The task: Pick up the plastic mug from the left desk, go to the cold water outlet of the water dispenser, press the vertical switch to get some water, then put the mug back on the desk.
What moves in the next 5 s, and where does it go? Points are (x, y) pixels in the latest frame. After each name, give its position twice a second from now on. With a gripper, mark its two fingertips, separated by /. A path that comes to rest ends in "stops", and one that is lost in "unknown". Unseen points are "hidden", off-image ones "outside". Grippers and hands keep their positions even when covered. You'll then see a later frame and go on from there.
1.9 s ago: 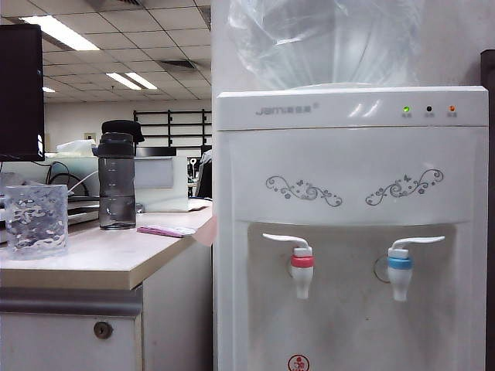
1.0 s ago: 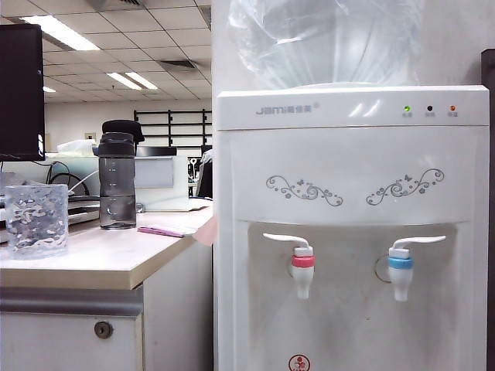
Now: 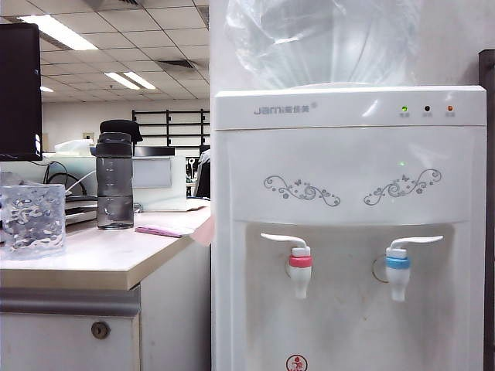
clear textured plastic mug: (35, 221) (35, 221) (36, 221) (49, 220) (64, 219) (72, 218) (75, 217) (79, 217) (93, 216) (96, 216) (99, 215)
robot's left gripper: outside outside outside/(2, 220) outside/(11, 216) outside/(29, 232) (6, 226)/(45, 217) (8, 220)/(47, 215) (28, 216)/(50, 214) (39, 224)/(66, 222) (45, 220)/(71, 218) (53, 211)/(78, 209)

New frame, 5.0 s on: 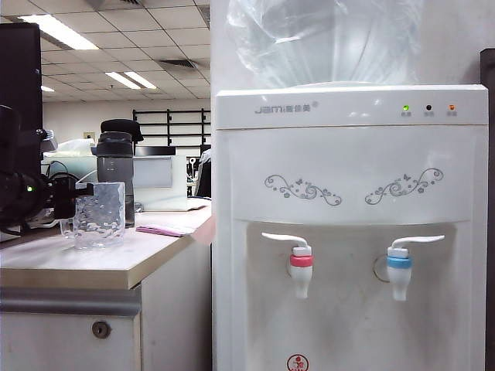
clear textured plastic mug: (98, 216) (107, 212) (113, 169) (115, 111) (144, 54) (211, 24) (296, 74) (397, 260) (388, 290) (385, 299) (385, 298)
robot's left gripper: (53, 211)/(78, 209) (77, 208)/(80, 208) (96, 167)/(98, 167) (100, 117)/(103, 116) (131, 54)/(133, 53) (199, 33)/(201, 31) (266, 55)/(269, 53) (351, 223)/(355, 223) (339, 265)/(343, 265) stops

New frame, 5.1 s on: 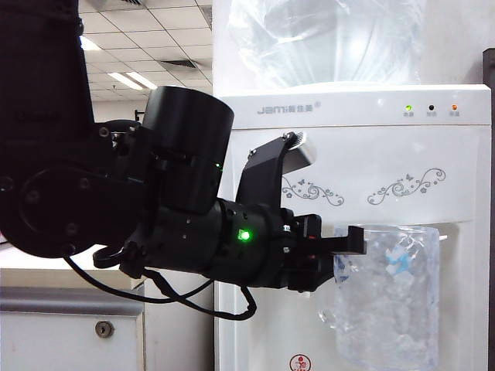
clear textured plastic mug: (385, 298) (373, 310) (396, 319) (423, 326) (414, 336) (414, 334) (414, 334) (414, 334) (414, 334) (409, 339) (396, 351)
robot's left gripper: (340, 265)/(343, 265) (325, 276)/(329, 276) (335, 291)/(339, 291) (368, 294)/(372, 295) (357, 308)/(362, 309) (357, 307)/(362, 308) (357, 307)/(362, 308) (358, 307)/(362, 307) (358, 307)/(362, 308) (359, 308)/(363, 308) (338, 322)/(342, 323)

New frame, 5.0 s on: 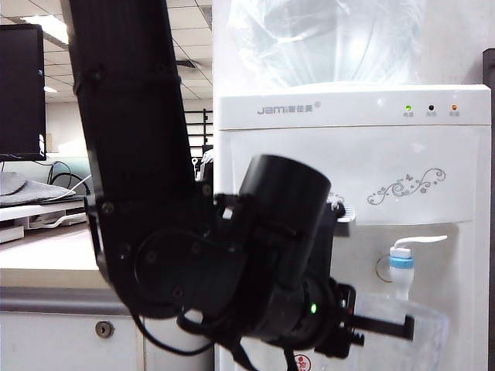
clear textured plastic mug: (395, 351) (405, 360) (413, 357) (417, 355) (420, 353) (425, 350) (425, 361) (423, 365) (424, 360) (432, 348) (424, 352)
robot's left gripper: (339, 321)/(343, 322) (342, 335)/(347, 336) (357, 327)/(361, 328) (358, 326)/(362, 326) (359, 326)/(363, 327) (360, 321)/(364, 321) (360, 337)/(364, 338) (359, 341)/(364, 342) (358, 339)/(363, 340) (367, 327)/(372, 327) (358, 336)/(363, 336)

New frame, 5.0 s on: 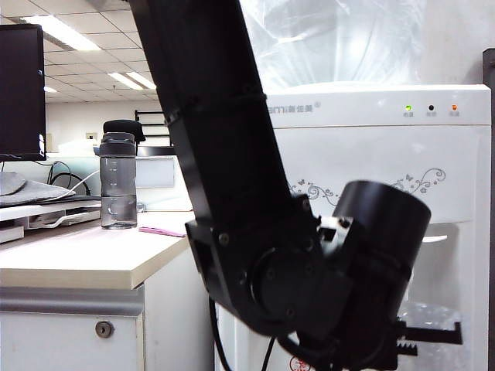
clear textured plastic mug: (425, 352) (411, 348) (408, 330) (408, 328) (429, 328) (423, 325) stops
robot's left gripper: (359, 335)/(364, 336) (345, 333)/(350, 333) (346, 314)/(350, 314) (343, 312)/(347, 312) (359, 311)/(363, 310) stops
robot's right gripper: outside outside outside outside outside outside outside outside outside outside (489, 161)/(489, 161)

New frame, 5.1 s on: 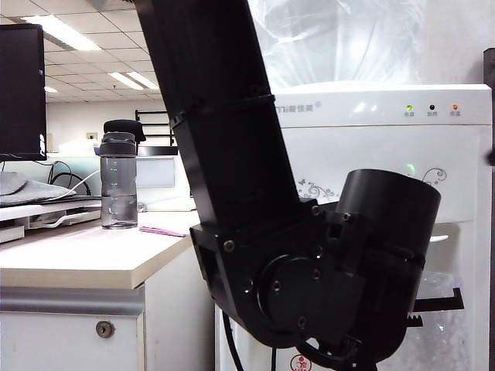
robot's right gripper: (484, 162)/(484, 162) (455, 185)/(455, 185) (452, 197)/(452, 197) (431, 206)/(431, 206) (425, 230)/(425, 230) (428, 231)/(428, 231) (429, 238)/(429, 238) (428, 241)/(428, 241) (429, 244)/(429, 244) stops

